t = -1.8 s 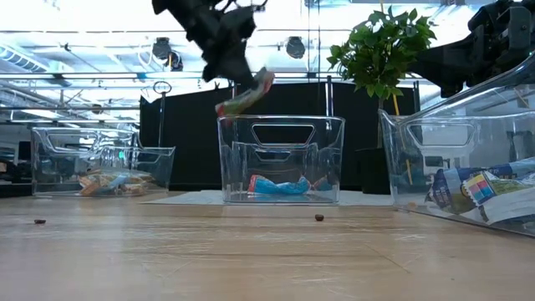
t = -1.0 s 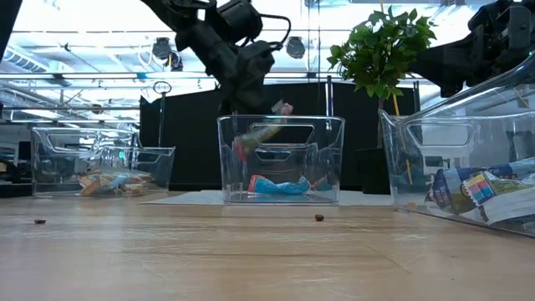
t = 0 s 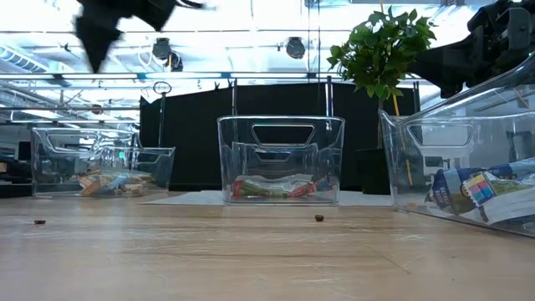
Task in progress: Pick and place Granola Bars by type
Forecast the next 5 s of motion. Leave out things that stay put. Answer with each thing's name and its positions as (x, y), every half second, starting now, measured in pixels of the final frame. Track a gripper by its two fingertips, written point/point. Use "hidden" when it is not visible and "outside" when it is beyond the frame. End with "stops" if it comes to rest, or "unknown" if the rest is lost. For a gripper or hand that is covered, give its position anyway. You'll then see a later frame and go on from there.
blue and red granola bar: hidden hidden hidden hidden hidden hidden (88, 65) (166, 35) (232, 30) (254, 34) (260, 37)
robot's left gripper: (97, 76)/(101, 64) outside outside outside outside outside (42, 108)/(43, 107) (187, 27)/(187, 26) (230, 46)/(231, 46) (260, 26)/(260, 26) (255, 30)/(255, 30)

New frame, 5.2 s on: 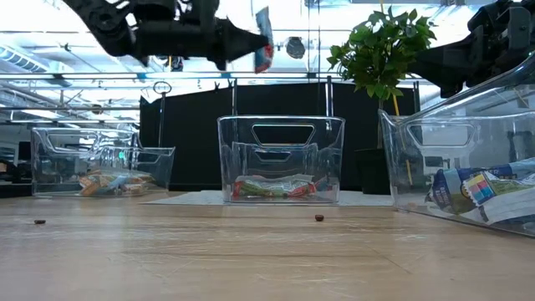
blue and red granola bar: (263, 40) (284, 97) (274, 129) (266, 147) (273, 167) (280, 186) stops
robot's left gripper: (264, 41)/(264, 41) (300, 105)/(300, 104) (257, 140)/(257, 140) (266, 137)/(266, 136) (268, 147)/(270, 143) (279, 98)/(279, 89) (210, 63)/(208, 54) (160, 65)/(155, 56) (147, 74)/(142, 65) (143, 88)/(139, 80) (140, 90)/(135, 83)
robot's right gripper: (412, 71)/(406, 79) (412, 71)/(406, 79) (412, 71)/(406, 79) (412, 71)/(406, 79) (412, 71)/(406, 79) (412, 71)/(406, 79) (412, 72)/(406, 79) (412, 71)/(406, 79) (412, 71)/(406, 79) (416, 67)/(408, 77) (421, 77)/(411, 87)

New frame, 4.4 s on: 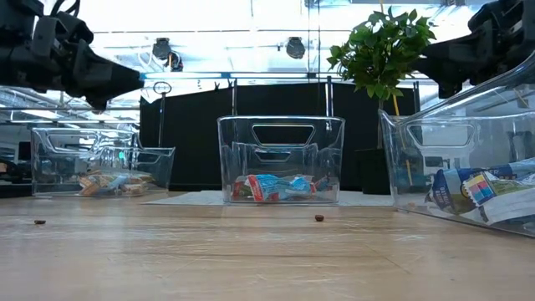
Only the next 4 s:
robot's left gripper: (144, 82)/(139, 75) (140, 90)/(136, 83) (137, 99)/(132, 93) (137, 101)/(132, 94) (137, 101)/(132, 94) (137, 100)/(132, 94) (137, 100)/(132, 94) (135, 97)/(134, 97) (133, 96)/(132, 96)
robot's right gripper: (417, 67)/(408, 76) (417, 79)/(409, 88) (435, 72)/(420, 82) (435, 66)/(419, 77) (436, 32)/(420, 47) (433, 55)/(418, 70) (436, 58)/(420, 72) (425, 67)/(424, 68) (421, 77)/(421, 77)

